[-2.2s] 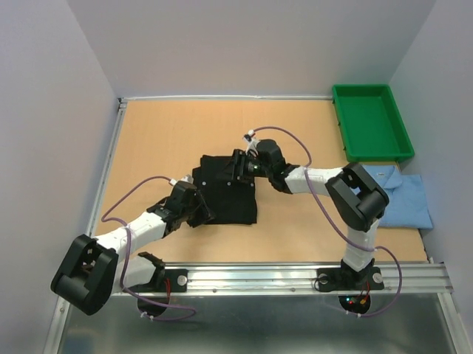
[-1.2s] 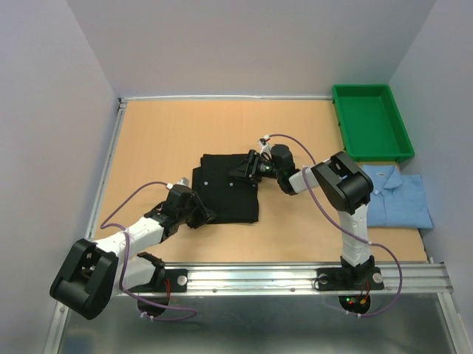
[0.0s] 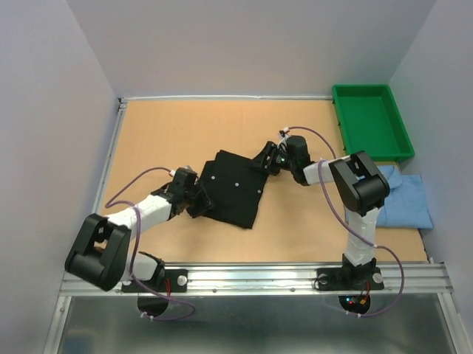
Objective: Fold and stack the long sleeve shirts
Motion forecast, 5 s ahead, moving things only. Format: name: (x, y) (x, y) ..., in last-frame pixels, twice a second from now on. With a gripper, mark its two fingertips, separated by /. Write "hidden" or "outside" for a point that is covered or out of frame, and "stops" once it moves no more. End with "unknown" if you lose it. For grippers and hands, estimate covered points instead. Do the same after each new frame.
black folded shirt: (233, 189) (238, 183) (238, 183) (238, 183) (238, 183) (238, 183) (236, 182) (235, 181) (236, 181) (238, 180) (243, 178)
robot's left gripper: (208, 210)/(215, 206) (208, 165)/(220, 161) (215, 155)/(237, 158) (263, 196)/(276, 212) (266, 201)/(274, 212) (269, 206)/(274, 214) (268, 205)/(268, 205) (266, 196)/(266, 196) (267, 197)/(267, 197) (259, 192)/(267, 197) (187, 158)/(212, 159)
robot's right gripper: (247, 165)/(254, 169) (254, 200)/(263, 203) (284, 169)/(305, 176) (305, 166)/(328, 174) (312, 165)/(335, 174) (310, 169)/(332, 179) (307, 169)/(327, 180) (288, 166)/(300, 180) (258, 176)/(267, 189) (253, 183)/(254, 183) (256, 181)/(256, 181)

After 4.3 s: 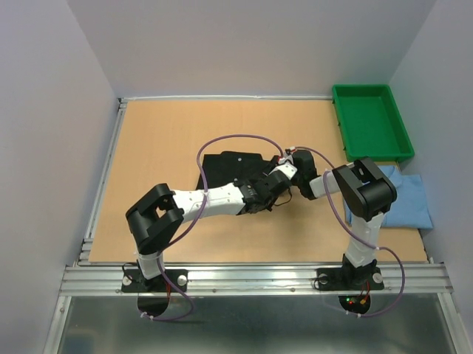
black folded shirt: (236, 181) (241, 179) (250, 173) (279, 152) (308, 130) (289, 161) (280, 166) (273, 169) (270, 170) (264, 175) (262, 176)
robot's left gripper: (267, 197)/(267, 197) (224, 172)/(247, 179) (148, 165)/(172, 156) (147, 164)/(171, 155) (150, 162)/(174, 155) (151, 162)/(175, 155) (152, 162)/(176, 156) (154, 162)/(178, 156) (173, 164)/(194, 159) (204, 175)/(223, 169) (212, 172)/(224, 168)
robot's right gripper: (251, 178)/(256, 185) (254, 183)/(254, 183) (268, 173)/(268, 173) (303, 128)/(303, 128) (321, 108)/(321, 108) (269, 173)/(269, 172) (236, 187)/(245, 173) (253, 159)/(259, 155) (250, 193)/(253, 191) (236, 198)/(243, 195) (235, 175)/(244, 172)

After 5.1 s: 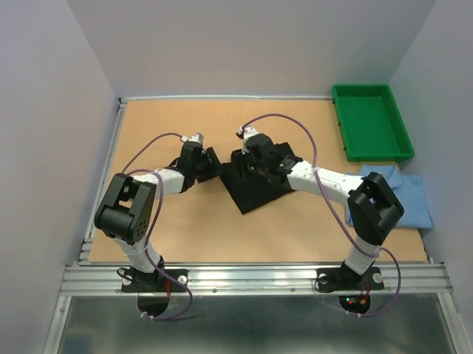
robot's left gripper: (213, 174)/(225, 169) (217, 174)/(225, 171) (223, 177)/(224, 177) (226, 178)/(226, 178) (226, 179)/(226, 179) (227, 179)/(227, 179) (227, 179)/(227, 179) (227, 179)/(227, 179) (221, 181)/(229, 175) (205, 179)/(217, 172) (239, 161)/(245, 158)
robot's right gripper: (233, 171)/(243, 168) (227, 165)/(236, 161) (224, 167)/(233, 164) (222, 163)/(231, 159) (222, 169)/(230, 165) (223, 169)/(227, 167) (224, 169)/(224, 169) (218, 169)/(218, 169) (220, 168)/(228, 163) (261, 129)/(273, 128) (288, 152)/(293, 154)

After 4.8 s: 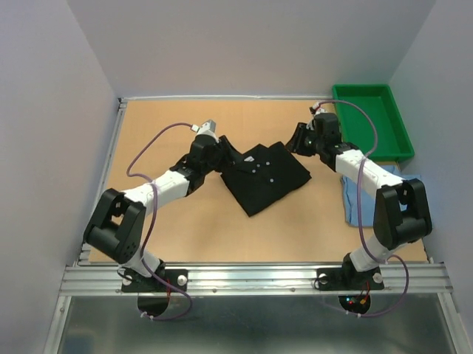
black folded shirt: (265, 178) (264, 178) (247, 180) (222, 182) stops
light blue folded shirt: (387, 198) (387, 198) (387, 198) (387, 198) (387, 198) (387, 198) (367, 196) (339, 195) (318, 194) stops
robot's left gripper: (233, 159)/(242, 155) (235, 177)/(241, 174) (214, 170)/(221, 166) (171, 166)/(191, 157) (150, 171)/(174, 162) (150, 170)/(174, 162) (150, 170)/(175, 162) (151, 170)/(175, 162) (163, 178)/(186, 171) (168, 189)/(188, 180) (175, 191)/(193, 182)
robot's right gripper: (284, 146)/(290, 147) (295, 167)/(299, 170) (278, 179)/(283, 181) (250, 183)/(260, 185) (327, 157)/(346, 164) (340, 183)/(354, 187) (341, 187)/(341, 187) (287, 187)/(287, 187) (268, 172)/(282, 175) (254, 172)/(267, 175) (247, 175)/(259, 178)

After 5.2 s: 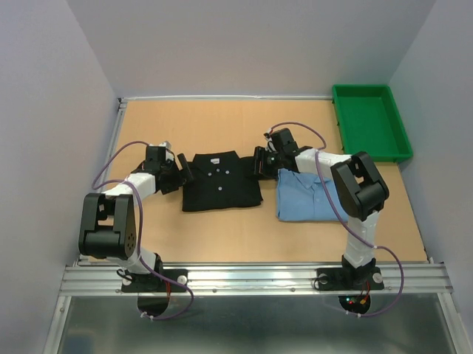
black folded shirt: (222, 182) (222, 181) (225, 184) (240, 168) (283, 168) (311, 183) (319, 189) (316, 191) stops
robot's left gripper: (179, 188)/(196, 179) (189, 186)/(194, 183) (195, 188)/(195, 188) (206, 167)/(206, 167) (257, 170)/(257, 170) (285, 183)/(285, 183) (287, 185)/(287, 185) (270, 191)/(288, 187) (275, 174)/(291, 173) (275, 181)/(293, 181) (192, 129)/(214, 121)
robot's right gripper: (246, 177)/(255, 179) (249, 179)/(251, 180) (250, 179)/(250, 179) (261, 163)/(261, 163) (319, 156)/(319, 156) (348, 176)/(348, 176) (352, 184)/(352, 184) (342, 176)/(359, 182) (338, 169)/(348, 174) (346, 194)/(357, 201) (280, 166)/(299, 168)

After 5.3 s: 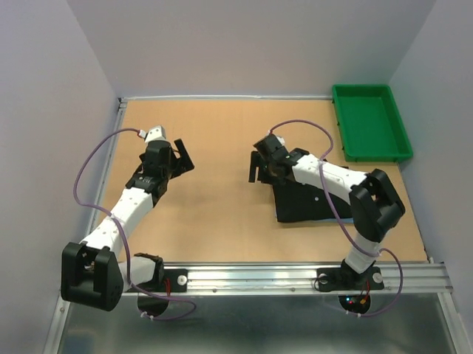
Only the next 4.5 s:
black folded shirt: (316, 191) (316, 191) (348, 195) (366, 198) stops
light blue folded shirt: (318, 194) (318, 194) (349, 198) (368, 202) stops
robot's left gripper: (167, 168)/(189, 160) (163, 171)/(185, 163) (163, 171)/(185, 163) (163, 170)/(186, 163) (161, 169)/(184, 161) (158, 171)/(180, 163) (158, 171)/(181, 163) (159, 171)/(182, 163) (122, 150)/(148, 137) (63, 201)/(90, 185)
robot's right gripper: (252, 179)/(270, 182) (249, 184)/(268, 188) (292, 186)/(313, 190) (317, 186)/(340, 189) (315, 179)/(337, 186) (321, 177)/(343, 186) (310, 178)/(331, 185) (299, 172)/(317, 178) (342, 128)/(368, 138) (416, 173)/(448, 184)

